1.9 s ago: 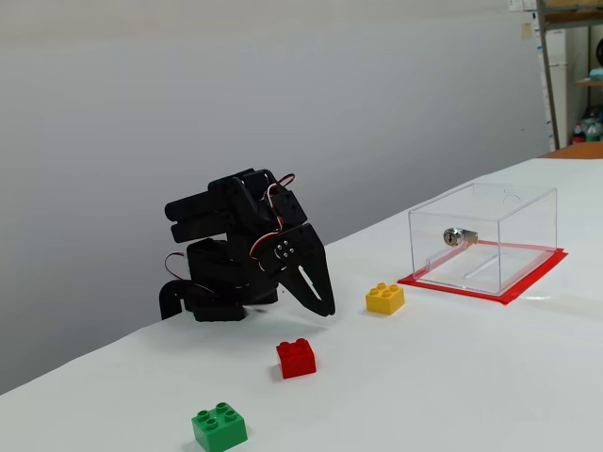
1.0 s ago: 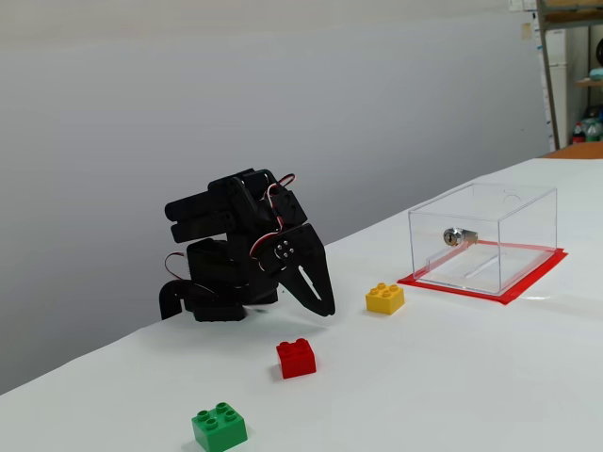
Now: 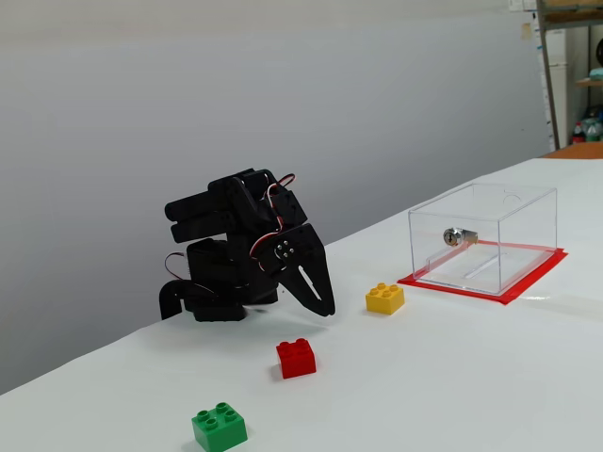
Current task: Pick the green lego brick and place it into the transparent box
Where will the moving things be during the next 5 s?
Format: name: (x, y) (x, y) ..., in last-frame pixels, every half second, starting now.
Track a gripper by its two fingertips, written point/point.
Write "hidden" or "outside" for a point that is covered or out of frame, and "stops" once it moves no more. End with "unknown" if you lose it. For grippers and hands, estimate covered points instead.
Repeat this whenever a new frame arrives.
gripper: (332, 313)/(332, 313) (332, 313)/(332, 313) (332, 313)/(332, 313) (332, 313)/(332, 313) (333, 308)/(333, 308) (329, 275)/(329, 275) (289, 280)/(289, 280) (257, 293)/(257, 293) (215, 329)/(215, 329) (214, 381)/(214, 381) (226, 383)/(218, 384)

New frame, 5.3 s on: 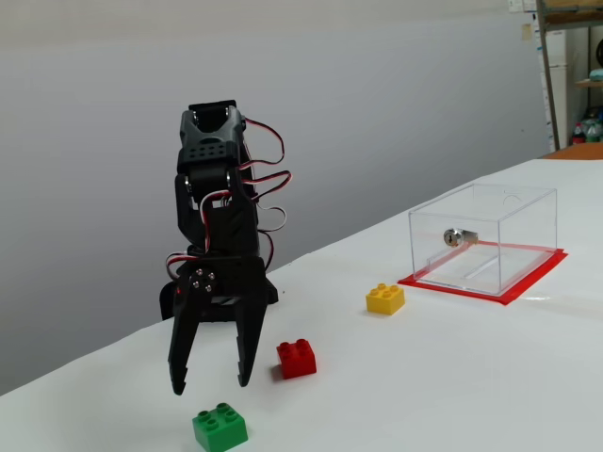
green lego brick: (220, 428) (220, 428) (220, 428) (220, 428) (220, 428) (221, 427) (223, 413) (223, 343) (255, 262) (295, 211) (338, 185)
gripper: (235, 386)/(185, 393) (239, 400)/(164, 415) (240, 408)/(166, 424) (238, 412)/(161, 425) (238, 419)/(162, 434) (235, 424)/(187, 433) (231, 422)/(201, 427) (232, 363)/(199, 365) (269, 286)/(236, 291) (311, 238)/(282, 244) (353, 203)/(330, 210)

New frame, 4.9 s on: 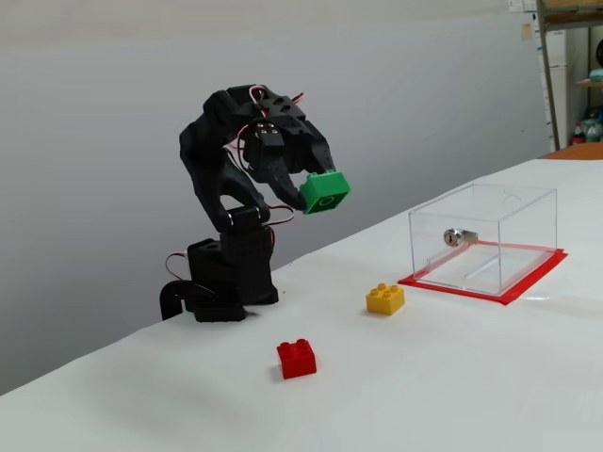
green lego brick: (325, 191) (391, 158) (423, 162) (451, 171) (469, 168) (477, 180) (482, 222) (492, 259) (503, 258) stops
gripper: (338, 215)/(313, 220) (401, 176)/(389, 181) (426, 177)/(424, 182) (439, 177)/(445, 182) (446, 171)/(455, 174) (454, 186)/(464, 190) (454, 186)/(465, 190) (454, 186)/(473, 192) (456, 187)/(471, 192) (457, 165)/(457, 165) (426, 149)/(426, 149)

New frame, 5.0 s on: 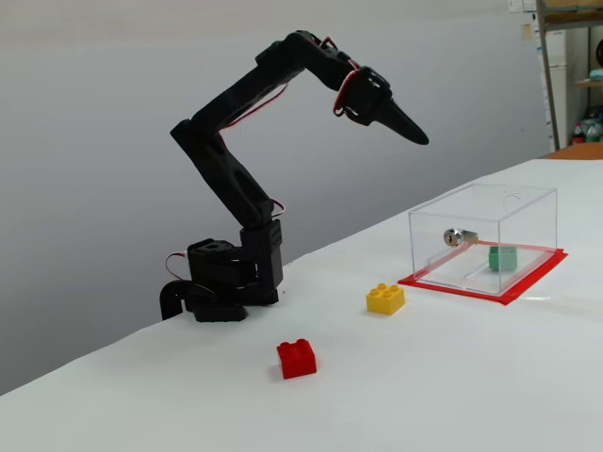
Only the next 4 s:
gripper: (426, 149)/(426, 149) (374, 182)/(374, 182) (336, 213)/(336, 213) (348, 238)/(348, 238) (356, 285)/(356, 285) (352, 305)/(352, 305) (326, 314)/(326, 314) stops

